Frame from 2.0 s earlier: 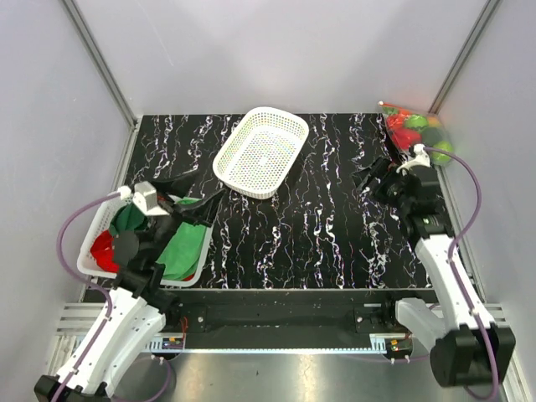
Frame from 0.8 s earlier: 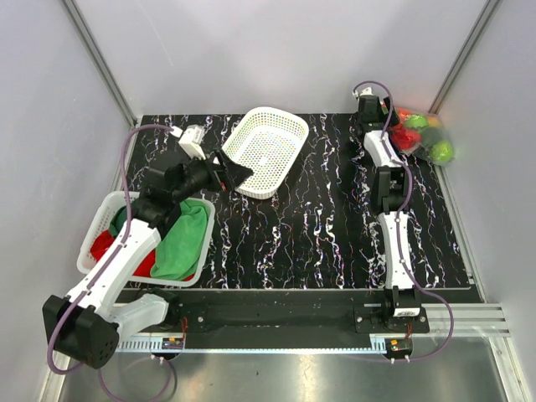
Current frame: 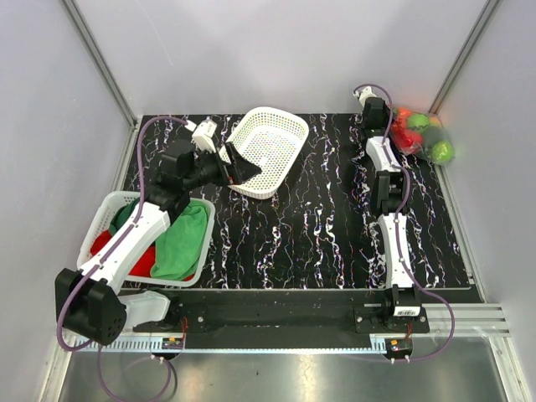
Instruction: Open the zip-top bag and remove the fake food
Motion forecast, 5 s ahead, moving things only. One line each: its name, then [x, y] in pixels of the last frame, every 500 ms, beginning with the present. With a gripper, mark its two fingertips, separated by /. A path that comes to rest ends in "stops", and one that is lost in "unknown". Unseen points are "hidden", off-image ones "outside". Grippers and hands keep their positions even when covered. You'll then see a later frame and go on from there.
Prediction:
clear zip-top bag with orange zipper: [420, 134] [405, 139] [389, 153] [368, 177] [359, 189] [356, 193] [353, 198] [350, 202] [349, 206] stops
toy carrot: [403, 116] [383, 125] hidden [340, 163] [331, 172] [332, 176] [326, 185] [321, 195] [319, 197] stops
small green striped toy watermelon: [417, 123] [401, 131] hidden hidden hidden hidden hidden hidden hidden hidden hidden
dark green toy avocado: [432, 137] [417, 142] hidden hidden hidden hidden hidden hidden hidden hidden hidden
robot's left gripper: [241, 170]/[260, 169] [243, 171]/[261, 168] [265, 177]/[280, 174] [289, 176]/[305, 182] [314, 146]/[322, 166] [327, 162]/[329, 178] [333, 178]/[333, 178] [333, 187]/[333, 191] [340, 174]/[339, 186] [344, 185]/[344, 189] [342, 186]/[342, 188]
robot's right gripper: [392, 116]/[394, 114] [375, 130]/[375, 130] [366, 140]/[366, 140] [353, 165]/[353, 165] [347, 173]/[347, 173] [344, 176]/[344, 176] [338, 183]/[347, 181] [342, 183]/[342, 183] [338, 190]/[338, 190] stops

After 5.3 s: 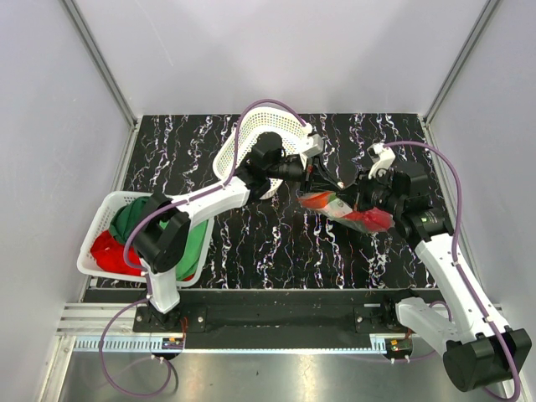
clear zip-top bag with orange zipper: [349, 209] [354, 213] [356, 218] [353, 219] [353, 219] [348, 221] [343, 223] [342, 220] [340, 223] [340, 225] [333, 224]
toy carrot: [319, 201] [321, 203] [324, 206] [328, 211] [328, 214] [324, 203] [320, 194] [314, 197] [311, 201] [309, 206] [309, 212]
small green striped toy watermelon: hidden hidden [346, 220] [352, 224] [351, 224] [343, 224] [336, 223] [334, 223] [333, 227] [334, 231] [327, 230]
dark green toy avocado: hidden hidden [359, 236] [366, 239] [365, 238] [350, 242] [337, 245] [341, 245] [340, 247] [341, 251] [336, 249]
robot's left gripper: [341, 188]/[341, 188] [342, 187]/[342, 187] [330, 198]/[330, 198] [304, 225]/[304, 225] [296, 244]/[297, 246] [291, 217]/[297, 229] [280, 196]/[288, 210] [294, 173]/[300, 186] [307, 183]/[310, 194] [318, 193]/[318, 194] [312, 202]/[312, 202]
robot's right gripper: [338, 193]/[338, 193] [345, 189]/[345, 189] [353, 185]/[353, 185] [359, 182]/[359, 182] [356, 183]/[356, 183] [351, 181]/[351, 181] [348, 186]/[348, 186] [344, 189]/[344, 189] [343, 191]/[343, 191] [342, 193]/[342, 193] [347, 188]/[357, 185]

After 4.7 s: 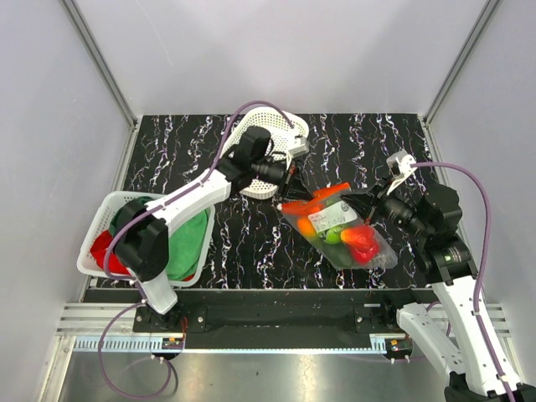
clear zip-top bag with orange zipper: [338, 227] [330, 222] [327, 213] [327, 211] [331, 213] [345, 220] [348, 222] [346, 222] [343, 221] [342, 221] [346, 225]
toy carrot: [308, 209] [310, 214] [318, 211] [325, 211] [333, 213] [348, 213] [348, 214] [346, 216] [348, 213] [350, 211] [354, 196]
small green striped toy watermelon: [332, 234] [323, 228] [325, 220] [330, 218] [337, 221] [353, 222] [357, 227] stops
robot's left gripper: [316, 200]/[316, 200] [314, 198]/[314, 198] [319, 195]/[319, 195] [322, 195]/[322, 195] [328, 194]/[328, 194] [344, 207]/[344, 207] [331, 194]/[340, 199] [352, 202]/[354, 203] [341, 209]/[353, 219] [345, 217]/[349, 221] [351, 204]/[357, 209]
robot's right gripper: [342, 194]/[342, 194] [341, 188]/[357, 187] [351, 188]/[375, 195] [344, 206]/[362, 213] [350, 217]/[350, 217] [367, 216]/[367, 216] [362, 218]/[362, 218] [359, 218]/[359, 218] [359, 217]/[359, 217] [358, 218]/[358, 218] [367, 215]/[367, 215]

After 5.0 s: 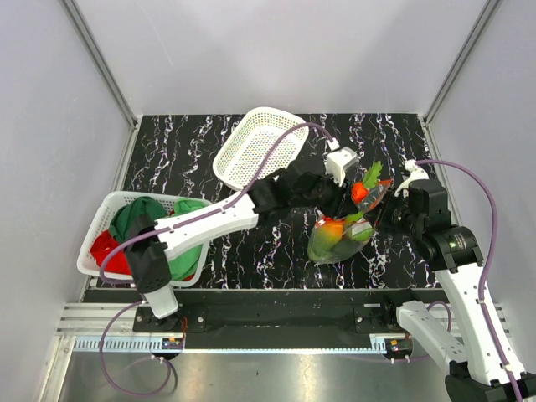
clear zip-top bag with orange zipper: [346, 225] [344, 224] [350, 224] [352, 224] [354, 225] [349, 225] [338, 223] [332, 227] [334, 233] [336, 235] [338, 235]
toy carrot: [355, 197] [318, 141] [287, 140] [280, 164] [286, 174] hidden [286, 173] stops
small green striped toy watermelon: [359, 229] [353, 220] [361, 220] [363, 218] [364, 221] [358, 218] hidden hidden hidden hidden [353, 215]
dark green toy avocado: [343, 247] [350, 248] [353, 251] [355, 251] [356, 253] [353, 251] [344, 248] [335, 252] [335, 258] stops
robot's left gripper: [351, 204]/[357, 209] [324, 148]/[330, 150] [290, 138]/[297, 139] [273, 171]/[282, 173] [273, 160]/[290, 164] [342, 182]/[345, 184] [340, 201]/[347, 205] [332, 202]/[348, 212] [332, 213]/[354, 227] [343, 222]/[359, 231] [340, 209]/[356, 221]
robot's right gripper: [367, 215]/[367, 215] [368, 214]/[368, 214] [373, 212]/[373, 212] [374, 212]/[374, 212] [372, 212]/[372, 212] [367, 212]/[367, 212] [352, 204]/[352, 204] [344, 214]/[344, 214] [347, 220]/[347, 220] [348, 222]/[348, 222] [355, 224]/[355, 224]

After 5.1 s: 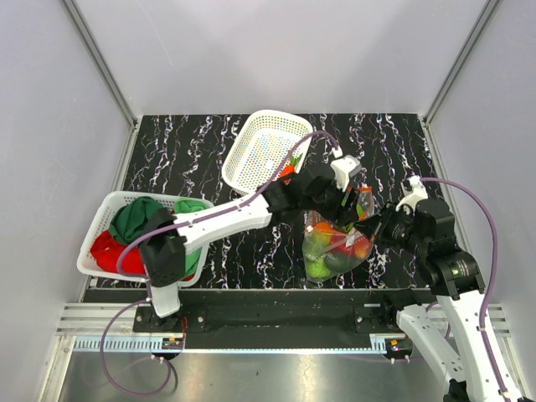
clear zip-top bag with orange zipper: [338, 235] [342, 234] [342, 236] [342, 237] [342, 236] [342, 237] [341, 235] [338, 236] [339, 236] [351, 232] [347, 237]
small green striped toy watermelon: [353, 215] [339, 173] [300, 164] [276, 176] [263, 183] hidden [261, 176] stops
dark green toy avocado: [338, 261] [338, 261] [338, 262] [339, 263] [338, 262] [338, 262] [340, 262] [343, 260] [346, 256] [364, 248] [363, 246]
robot's left gripper: [341, 205]/[357, 218] [332, 168]/[350, 181] [269, 150]/[288, 155] [255, 173]/[272, 176] [252, 181]/[272, 184] [273, 168]/[290, 173] [348, 215]/[350, 217] [328, 221]/[343, 231] [323, 228]/[341, 240] [336, 218]/[351, 228] [323, 230]/[343, 241]
robot's right gripper: [355, 224]/[355, 224] [358, 223]/[358, 223] [360, 222]/[360, 222] [356, 223]/[356, 223] [359, 223]/[359, 223] [357, 223]/[357, 223] [358, 223]/[358, 223] [360, 226]/[360, 226] [361, 226]/[361, 226] [369, 213]/[369, 213] [364, 215]/[364, 215]

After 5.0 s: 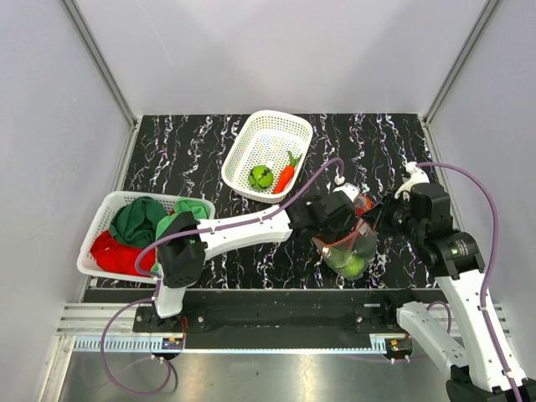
clear zip-top bag with orange zipper: [347, 237] [348, 242] [347, 244] [334, 245] [336, 249] [339, 251] [339, 249] [347, 240] [361, 227] [358, 226] [352, 229]
dark green toy avocado: [363, 246] [361, 249] [360, 251] [345, 258] hidden hidden hidden [342, 207] [300, 146] [277, 155] [274, 160]
robot's left gripper: [323, 230]/[343, 242] [322, 242]/[340, 252] [328, 243]/[341, 250] [322, 233]/[335, 245] [342, 249]/[353, 266] [349, 252]/[358, 264] [342, 245]/[350, 256] [335, 207]/[345, 219] [288, 143]/[301, 146] [271, 157]/[282, 155] [267, 151]/[290, 151]
robot's right gripper: [364, 215]/[364, 215] [362, 217]/[362, 217] [361, 217]/[361, 217] [349, 219]/[349, 219] [347, 222]/[347, 222] [355, 223]/[355, 223] [360, 224]/[360, 224] [367, 222]/[367, 222] [379, 210]/[379, 210] [379, 206]/[379, 206] [369, 210]/[369, 210]

